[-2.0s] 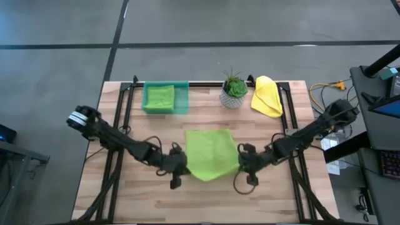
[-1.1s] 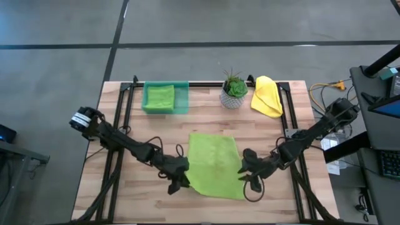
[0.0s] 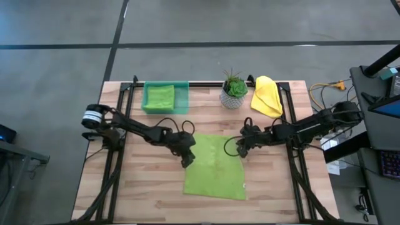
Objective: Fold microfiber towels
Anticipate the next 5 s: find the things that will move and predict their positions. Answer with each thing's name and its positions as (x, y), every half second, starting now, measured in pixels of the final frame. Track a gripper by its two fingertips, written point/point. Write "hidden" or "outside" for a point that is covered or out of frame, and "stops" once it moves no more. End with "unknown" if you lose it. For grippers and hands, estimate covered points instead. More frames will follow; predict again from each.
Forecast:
robot's left gripper: (195, 157)/(195, 157) (188, 160)/(188, 160) (185, 162)/(185, 162) stops
robot's right gripper: (236, 143)/(237, 142) (237, 145)/(238, 143) (230, 146)/(232, 143) (225, 146)/(226, 144) (221, 146)/(221, 146) (211, 151)/(213, 147) (209, 144)/(211, 141) (211, 141)/(213, 139) (210, 145)/(212, 143) (209, 149)/(211, 147) (212, 148)/(212, 148)

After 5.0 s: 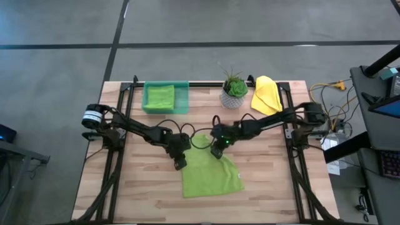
green microfiber towel: (209, 168) (210, 165) (212, 163) (213, 160) (213, 160) (212, 160) (211, 159) (217, 156) (221, 161) stops
robot's left gripper: (185, 162)/(185, 162) (185, 162)/(185, 162) (185, 161)/(185, 161) (190, 148)/(190, 148) (188, 181)/(188, 181) (192, 184)/(191, 188) (190, 184)/(190, 191) (189, 181)/(189, 182) (196, 190)/(196, 190) (200, 191)/(200, 195) (194, 186)/(194, 190)
robot's right gripper: (212, 148)/(212, 148) (228, 139)/(228, 139) (233, 135)/(234, 133) (231, 147)/(232, 141) (242, 181)/(241, 176) (244, 188)/(241, 178) (241, 182)/(240, 176) (244, 181)/(244, 181) (245, 186)/(245, 186) stops

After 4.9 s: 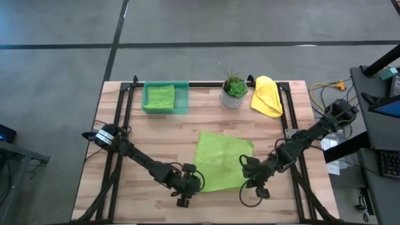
green microfiber towel: (222, 162) (222, 164) (220, 175) (220, 174) (220, 173) (220, 173) (220, 173) (219, 173) (216, 173) (213, 174) (210, 172)
robot's left gripper: (196, 186)/(195, 193) (192, 189)/(191, 190) (193, 187)/(193, 187) (200, 182)/(200, 183) (212, 177)/(212, 182) (223, 179)/(223, 185) (228, 183)/(228, 188) (217, 196)/(218, 201) (208, 204)/(208, 209) (200, 208)/(200, 210) (192, 202)/(192, 202)
robot's right gripper: (247, 188)/(247, 187) (247, 188)/(247, 188) (250, 186)/(250, 186) (247, 177)/(247, 177) (247, 177)/(247, 177) (246, 178)/(246, 178) (243, 174)/(243, 174) stops

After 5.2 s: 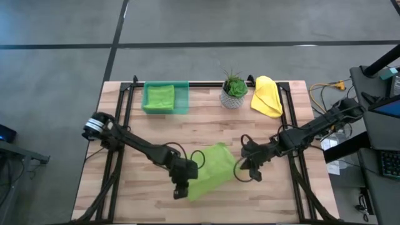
green microfiber towel: (209, 171) (207, 168) (205, 166) (203, 165) (204, 164) (204, 160) (204, 160) (204, 160) (203, 153) (198, 140) (196, 140)
robot's left gripper: (187, 193)/(187, 193) (181, 173)/(181, 173) (178, 172)/(178, 172) (174, 168)/(174, 168) (177, 161)/(177, 161) (173, 144)/(174, 149) (205, 147)/(205, 150) (225, 151)/(225, 151) (219, 134)/(219, 134) (201, 113)/(201, 113) (195, 146)/(195, 146)
robot's right gripper: (241, 168)/(241, 168) (233, 151)/(233, 151) (228, 150)/(228, 150) (225, 146)/(225, 146) (223, 141)/(223, 141) (223, 128)/(224, 124) (240, 141)/(240, 138) (248, 146)/(249, 143) (246, 144)/(247, 141) (245, 134)/(246, 132) (244, 134)/(245, 131)

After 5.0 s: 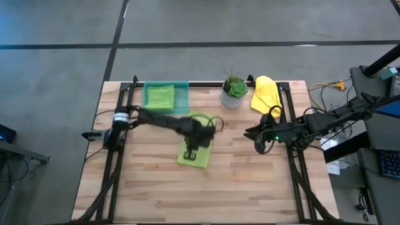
green microfiber towel: (196, 140) (204, 151) (204, 151) (204, 151) (204, 151) (204, 151) (205, 151) (205, 150) (205, 151) (206, 154) (208, 153)
robot's left gripper: (195, 146)/(195, 146) (211, 164)/(211, 164) (200, 182)/(200, 182) (190, 188)/(189, 191) (197, 172)/(192, 180) (198, 170)/(193, 178) (197, 174)/(192, 182) (194, 173)/(193, 176) (196, 170)/(196, 170) (198, 178)/(198, 178) (205, 169)/(205, 169)
robot's right gripper: (244, 134)/(245, 131) (246, 148)/(246, 144) (251, 162)/(251, 158) (243, 166)/(243, 161) (243, 166)/(244, 162) (244, 165)/(244, 161) (244, 164)/(245, 160) (244, 164)/(245, 161) (244, 164)/(244, 160) (232, 164)/(232, 158) (227, 174)/(226, 162)

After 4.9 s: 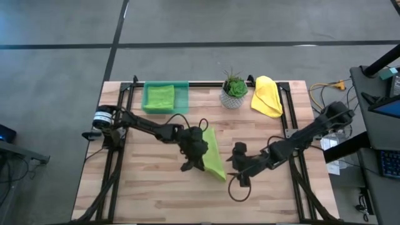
green microfiber towel: (208, 153) (209, 153) (209, 151) (209, 151) (210, 155) (211, 160) (212, 165) (210, 162) (209, 159) (208, 157) (207, 156)
robot's left gripper: (204, 170)/(204, 170) (207, 167)/(207, 167) (209, 164)/(209, 164) (209, 164)/(209, 164) (207, 181)/(207, 181) (206, 187)/(206, 187) (201, 175)/(201, 175) (199, 165)/(199, 165) (198, 165)/(198, 165) (198, 165)/(198, 165) (196, 162)/(196, 162)
robot's right gripper: (227, 173)/(227, 161) (223, 181)/(222, 170) (223, 172)/(224, 162) (224, 170)/(224, 170) (231, 179)/(231, 179) (226, 175)/(226, 175) (222, 165)/(222, 165) (219, 155)/(219, 155) (218, 152)/(218, 150) (218, 148)/(218, 146) (214, 154)/(215, 153)

